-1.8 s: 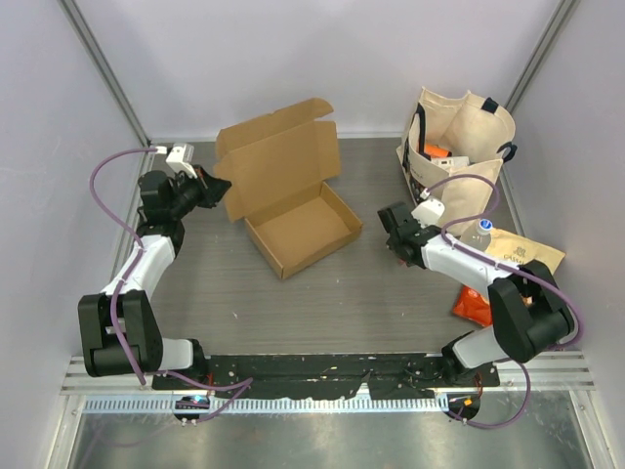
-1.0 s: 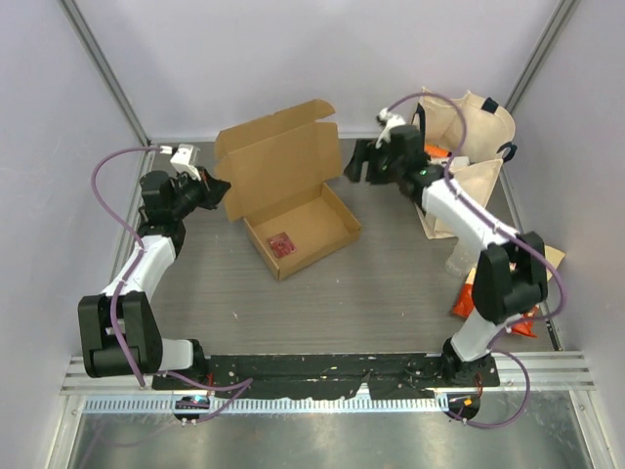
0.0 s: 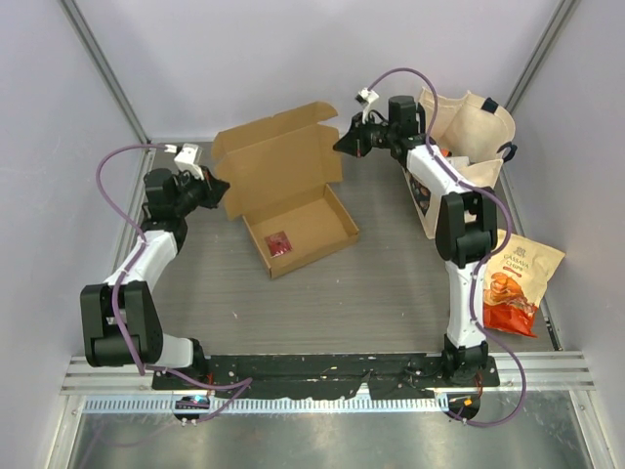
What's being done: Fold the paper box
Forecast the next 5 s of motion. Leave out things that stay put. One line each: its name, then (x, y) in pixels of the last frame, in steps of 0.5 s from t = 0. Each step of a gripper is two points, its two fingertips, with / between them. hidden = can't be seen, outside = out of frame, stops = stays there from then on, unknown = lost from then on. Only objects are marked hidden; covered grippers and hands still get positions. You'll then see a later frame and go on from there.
brown cardboard box: (286, 191) (288, 192) (289, 193) (293, 199) (302, 208) (311, 218) (316, 228) (317, 237) (316, 238) (316, 241) (326, 241)
small red packet: (278, 243) (276, 241) (274, 239) (275, 241) (281, 246) (286, 251) (290, 255) (290, 255) (290, 255) (289, 252) hidden
robot's left gripper: (227, 183)/(228, 183) (221, 169)/(221, 169) (229, 180)/(231, 179) (237, 186)/(237, 186) (255, 192)/(255, 192) (265, 204)/(266, 204) (267, 215)/(267, 215) (267, 219)/(267, 219) (267, 220)/(267, 220) (258, 238)/(273, 235) (235, 243)/(250, 239)
robot's right gripper: (333, 149)/(333, 148) (329, 148)/(329, 148) (338, 162)/(338, 162) (342, 169)/(342, 169) (353, 181)/(353, 181) (363, 194)/(364, 194) (368, 209)/(368, 209) (368, 237)/(391, 237) (321, 202)/(342, 179) (314, 211)/(320, 201) (313, 258)/(323, 242)

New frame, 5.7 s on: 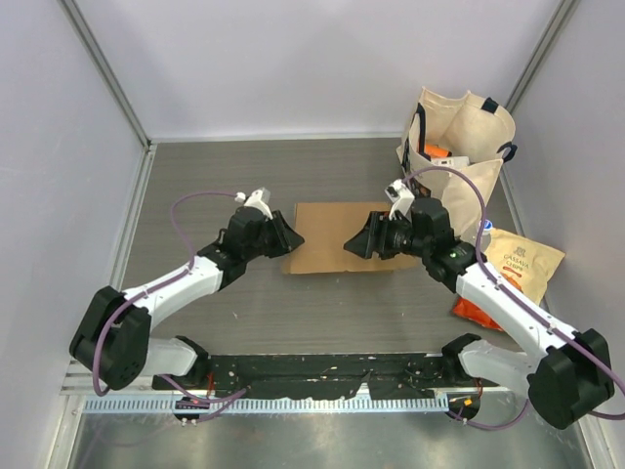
brown cardboard box: (343, 238) (343, 237) (344, 241) (344, 242) (344, 241) (344, 239) (335, 238) (315, 238) (316, 238) (320, 238) (324, 238)
robot's left gripper: (296, 241)/(303, 239) (310, 222)/(320, 221) (316, 243)/(324, 241) (316, 244)/(320, 244) (305, 245)/(315, 244) (274, 241)/(288, 234) (263, 259)/(277, 250) (241, 246)/(259, 233) (252, 245)/(267, 229) (253, 237)/(268, 222) (260, 240)/(274, 224)
robot's right gripper: (345, 246)/(360, 244) (377, 239)/(393, 242) (377, 258)/(385, 262) (382, 244)/(389, 246) (387, 243)/(396, 245) (386, 239)/(400, 244) (368, 241)/(381, 244) (369, 222)/(385, 225) (360, 224)/(370, 227) (367, 225)/(370, 226) (374, 223)/(376, 224)

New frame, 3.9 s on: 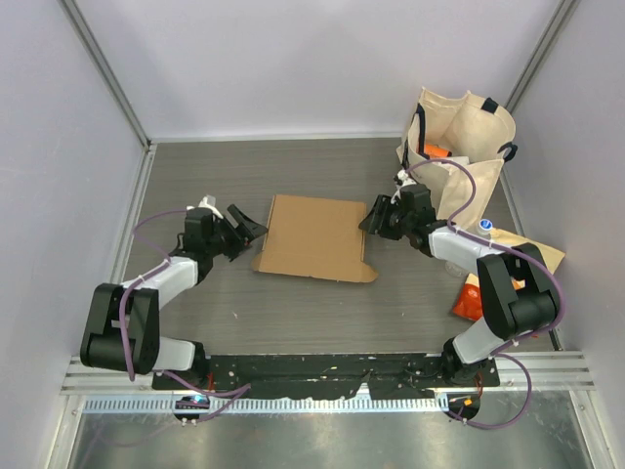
brown cardboard box: (315, 238) (319, 238) (323, 238) (327, 237) (332, 236) (330, 239) (326, 243) (322, 248) (318, 257) stops
robot's left gripper: (250, 244)/(265, 228) (255, 238)/(270, 223) (257, 238)/(272, 223) (272, 240)/(285, 225) (285, 239)/(297, 225) (294, 240)/(300, 228) (284, 233)/(289, 219) (273, 256)/(280, 240) (270, 271)/(274, 252) stops
robot's right gripper: (360, 226)/(373, 229) (366, 225)/(369, 226) (373, 223)/(376, 224) (377, 223)/(379, 224) (380, 222)/(382, 223) (375, 225)/(389, 230) (350, 233)/(378, 221) (316, 270)/(335, 243) (302, 292)/(314, 261) (306, 287)/(316, 256) (306, 278)/(313, 251)

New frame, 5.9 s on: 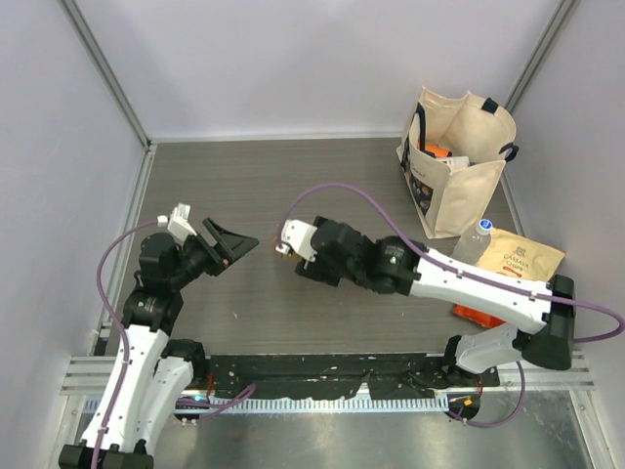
robot's left gripper: (243, 251)/(256, 239) (264, 238)/(279, 237) (274, 211)/(287, 212) (286, 221)/(294, 222) (295, 220)/(295, 220) (296, 221)/(297, 221) (294, 223)/(294, 223) (298, 226)/(299, 226) (296, 228)/(297, 228) (291, 232)/(292, 232) (285, 237)/(285, 237)
robot's right gripper: (322, 264)/(333, 235) (326, 259)/(336, 233) (328, 253)/(338, 229) (328, 251)/(338, 227) (328, 250)/(339, 227) (329, 249)/(340, 226) (328, 249)/(339, 226) (341, 239)/(372, 224) (401, 239)/(421, 236) (407, 252)/(427, 249) (403, 264)/(418, 262)

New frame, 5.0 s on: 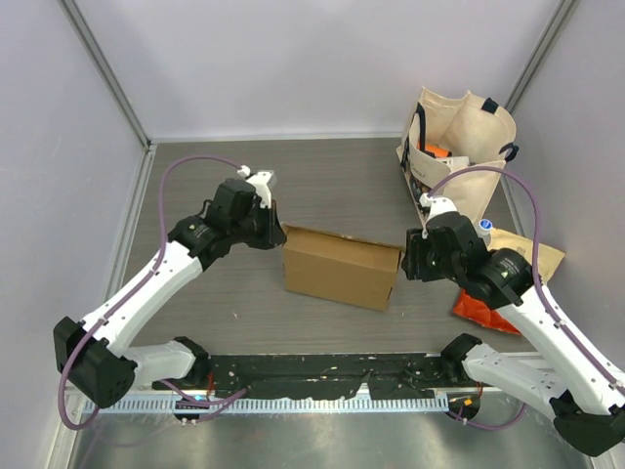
robot's left gripper: (285, 237)/(285, 237) (283, 240)/(283, 240) (282, 241)/(282, 241) (280, 243)/(280, 243) (277, 245)/(277, 245) (278, 246)/(279, 246) stops
robot's right gripper: (403, 265)/(418, 263) (401, 259)/(421, 256) (402, 262)/(411, 260) (395, 257)/(395, 257) (392, 258)/(392, 258) (393, 261)/(393, 261) (390, 261)/(394, 262) (388, 259)/(396, 260) (389, 262)/(391, 262) (387, 253)/(400, 254) (394, 247)/(395, 247)

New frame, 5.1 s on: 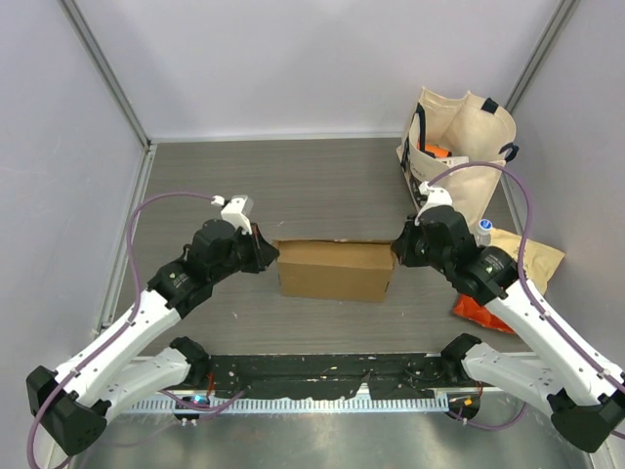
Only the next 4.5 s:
robot's left gripper: (278, 251)/(278, 251) (277, 254)/(279, 254) (259, 243)/(281, 244) (321, 212)/(329, 213) (329, 241)/(335, 242) (329, 244)/(336, 246) (327, 242)/(336, 245) (322, 242)/(337, 247) (320, 241)/(330, 245) (316, 261)/(326, 264)
robot's right gripper: (394, 247)/(394, 247) (392, 251)/(392, 251) (387, 243)/(388, 243) (379, 237)/(379, 237) (378, 236)/(378, 236) (377, 247)/(392, 246) (377, 224)/(406, 222) (365, 240)/(391, 237) (374, 235)/(392, 234) (377, 235)/(392, 234)

